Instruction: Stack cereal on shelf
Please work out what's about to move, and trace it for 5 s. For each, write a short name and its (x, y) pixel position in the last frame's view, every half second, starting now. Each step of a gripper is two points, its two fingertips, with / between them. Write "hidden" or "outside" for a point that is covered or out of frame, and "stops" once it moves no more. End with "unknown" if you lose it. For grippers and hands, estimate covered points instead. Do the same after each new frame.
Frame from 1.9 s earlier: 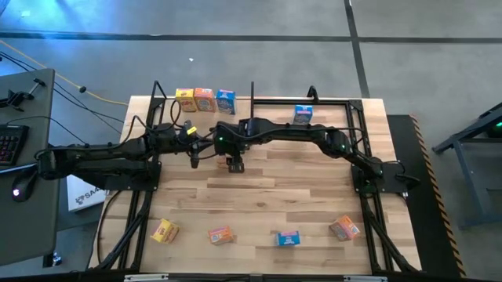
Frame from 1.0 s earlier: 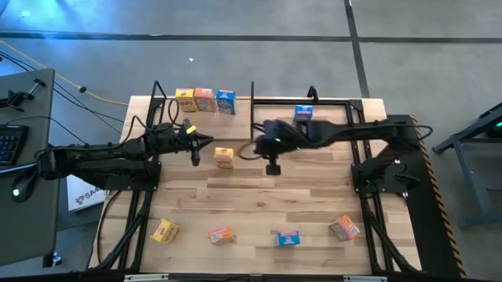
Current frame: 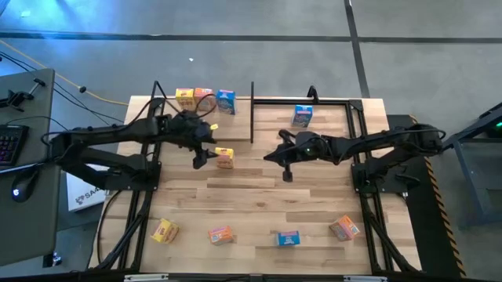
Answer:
yellow cereal box: (224, 158) (224, 158) (224, 158) (224, 158) (208, 146) (192, 124) (187, 115) stops
robot's left gripper: (217, 143)/(219, 155) (229, 146)/(229, 159) (226, 145)/(225, 158) (226, 148)/(226, 158) (212, 142)/(211, 150) (189, 117)/(190, 125) (187, 107)/(188, 116) (184, 100)/(185, 111) (185, 115)/(187, 122) (206, 144)/(206, 144) (209, 191)/(209, 196)
robot's right gripper: (264, 159)/(264, 159) (269, 155)/(269, 155) (269, 155)/(269, 155) (269, 156)/(269, 156) (269, 156)/(269, 156) (269, 156)/(269, 156) (269, 156)/(269, 156) (269, 156)/(269, 156) (269, 156)/(269, 156) (268, 158)/(268, 158) (265, 179)/(265, 179)

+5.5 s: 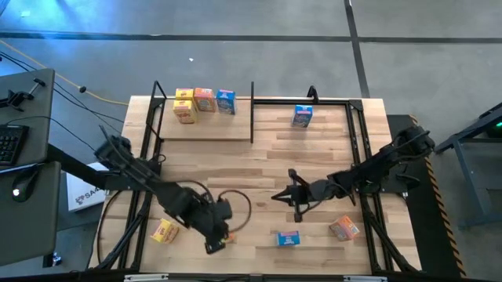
orange cereal box: (221, 235) hidden hidden hidden hidden hidden (224, 137) (213, 123) (205, 115) stops
robot's left gripper: (219, 220)/(223, 235) (219, 228)/(224, 244) (218, 227)/(223, 244) (217, 228)/(221, 242) (218, 228)/(220, 239) (222, 188)/(221, 198) (221, 134)/(221, 143) (208, 119)/(208, 125) (200, 109)/(201, 115) (202, 103)/(202, 113) (203, 97)/(203, 108)
robot's right gripper: (271, 199)/(271, 199) (277, 210)/(277, 210) (278, 212)/(278, 212) (278, 213)/(278, 213) (278, 213)/(278, 213) (278, 213)/(278, 213) (277, 210)/(277, 210) (270, 195)/(270, 195) (266, 185)/(266, 185) stops

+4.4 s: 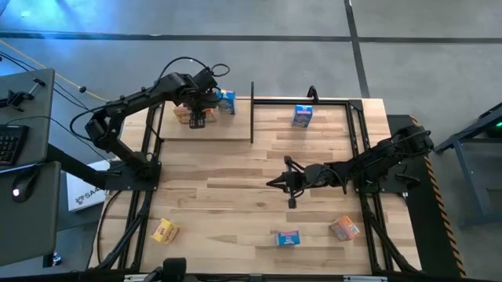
blue and purple cereal box: (302, 115) (302, 115) (302, 115) (302, 115) (302, 115) hidden (302, 115) (302, 116) (299, 120) (293, 133) (270, 164)
robot's left gripper: (203, 104)/(203, 114) (202, 100)/(202, 110) (208, 106)/(209, 112) (222, 123)/(222, 123) (221, 137)/(221, 137) (218, 142)/(218, 142) stops
robot's right gripper: (266, 185)/(266, 185) (266, 185)/(266, 185) (266, 185)/(266, 185) (265, 178)/(265, 178) (267, 161)/(271, 153) (293, 128)/(297, 116) (301, 118)/(304, 104) (303, 121)/(306, 109) (302, 122)/(303, 116) (296, 134)/(298, 127) (271, 171)/(272, 164)

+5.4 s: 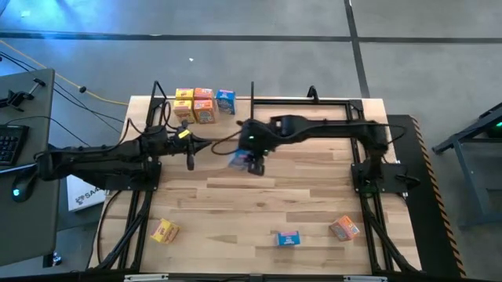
blue and purple cereal box: (240, 157) (230, 153) (226, 155) (226, 156) (226, 157) (227, 157) (227, 157) (227, 157) (228, 145) (226, 126) (224, 114)
robot's left gripper: (212, 142)/(212, 142) (211, 143)/(211, 143) (211, 148)/(211, 148) (211, 146)/(211, 146) (212, 146)/(212, 146) (219, 149)/(219, 157) (228, 146)/(227, 160) (226, 148)/(225, 160) (227, 146)/(226, 155) (225, 114)/(225, 123) (224, 109)/(225, 119)
robot's right gripper: (245, 161)/(246, 154) (233, 160)/(234, 152) (226, 159)/(228, 146) (235, 156)/(235, 144) (237, 166)/(237, 165) (254, 161)/(254, 160) (261, 161)/(261, 159) stops

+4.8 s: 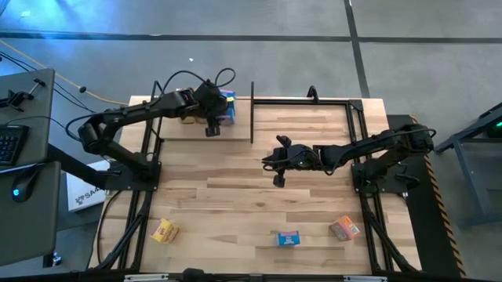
robot's left gripper: (223, 109)/(224, 118) (223, 105)/(224, 117) (223, 99)/(225, 110) (222, 101)/(224, 113) (222, 102)/(225, 113) (222, 101)/(225, 113) (220, 97)/(223, 110) (220, 117)/(221, 126) (219, 115)/(220, 117) stops

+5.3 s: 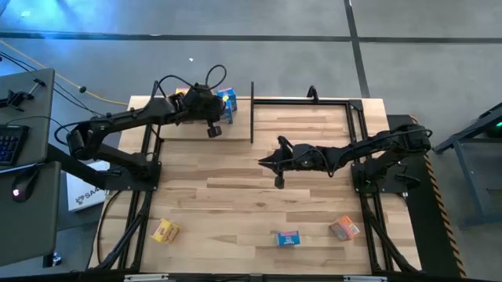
robot's left gripper: (224, 110)/(225, 111) (240, 94)/(240, 95) (236, 91)/(236, 93) (234, 91)/(234, 93) (238, 88)/(238, 89) (235, 92)/(235, 92) (235, 99)/(235, 99) (236, 113)/(236, 113) (224, 134)/(224, 134) stops
robot's right gripper: (258, 163)/(258, 162) (259, 162)/(259, 161) (259, 162)/(259, 161) (259, 162)/(260, 161) (259, 163)/(260, 162) (259, 163)/(260, 162) (259, 163)/(259, 162) (259, 162)/(259, 161) (268, 192)/(268, 185) (290, 238)/(291, 217) (292, 247)/(292, 227)

